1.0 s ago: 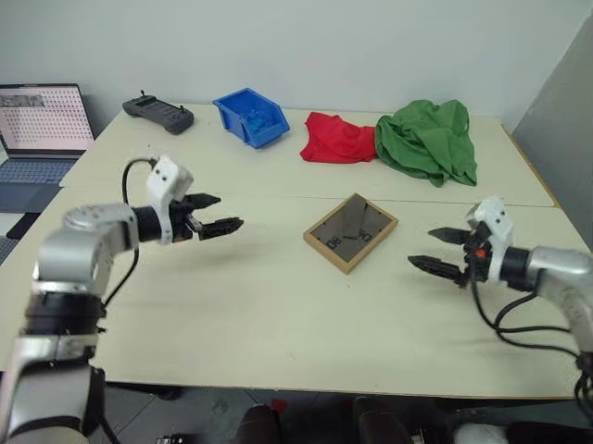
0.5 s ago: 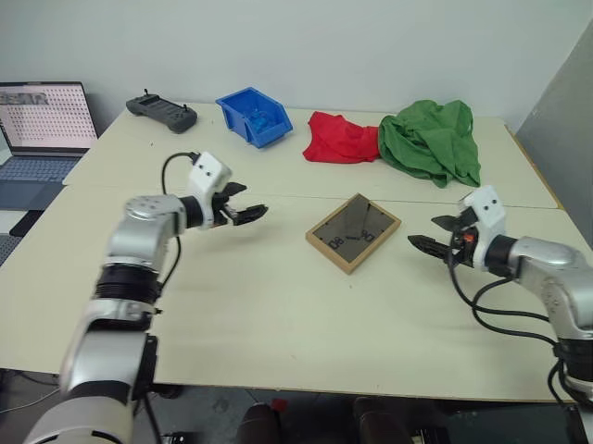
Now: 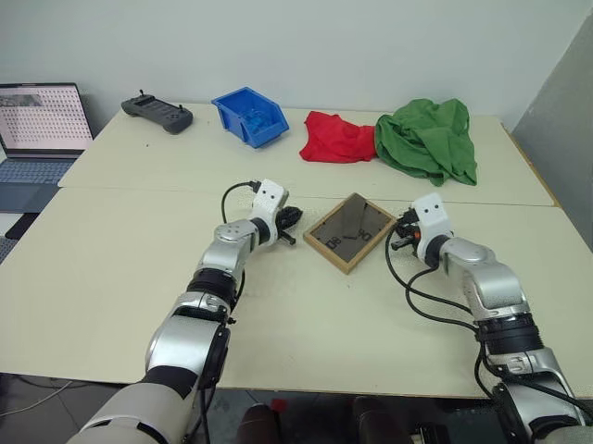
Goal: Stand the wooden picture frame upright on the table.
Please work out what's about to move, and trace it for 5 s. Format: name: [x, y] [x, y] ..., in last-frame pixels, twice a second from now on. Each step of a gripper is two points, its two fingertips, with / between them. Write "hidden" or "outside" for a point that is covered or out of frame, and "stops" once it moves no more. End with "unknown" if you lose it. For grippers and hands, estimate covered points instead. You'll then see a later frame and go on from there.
wooden picture frame: [351, 232] [337, 232] [336, 237] [336, 237] [328, 266] [323, 283] [323, 283] [317, 285] [308, 281] [305, 243] [301, 212]
left gripper: [303, 213]/[298, 209] [309, 236]/[307, 232] [299, 275]/[297, 272] [290, 242]/[287, 240] [289, 271]/[287, 268] [281, 298]/[279, 296] [279, 303]/[273, 308] [295, 302]/[288, 310] [311, 298]/[303, 305] [303, 268]/[296, 275] [296, 243]/[291, 249]
right gripper: [394, 225]/[397, 221] [369, 226]/[372, 222] [340, 258]/[343, 255] [369, 231]/[372, 228] [360, 260]/[362, 257] [359, 276]/[361, 273] [359, 276]/[361, 273] [348, 278]/[350, 275] [339, 273]/[342, 269] [348, 238]/[354, 228] [338, 202]/[347, 184]

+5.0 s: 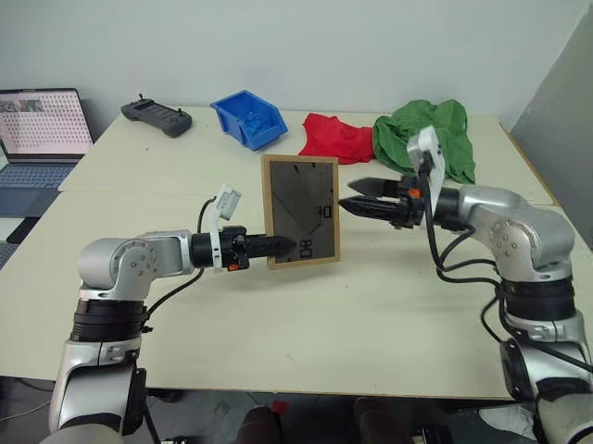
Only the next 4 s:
wooden picture frame: [301, 212] [300, 198] [311, 220] [319, 245] [326, 250] [334, 244] [337, 230] [331, 219] [325, 208]
left gripper: [296, 243]/[291, 249] [296, 230]/[291, 237] [303, 253]/[297, 258] [307, 273]/[301, 277] [314, 279]/[307, 281] [300, 250]/[295, 258] [273, 212]/[267, 223] [271, 225]/[253, 222] [268, 238]/[240, 221]
right gripper: [338, 202]/[347, 184] [284, 200]/[304, 170] [324, 230]/[339, 199] [360, 197]/[358, 225] [347, 202]/[350, 232] [340, 207]/[348, 223] [345, 207]/[353, 217] [347, 224]/[361, 220] [349, 241]/[368, 223]

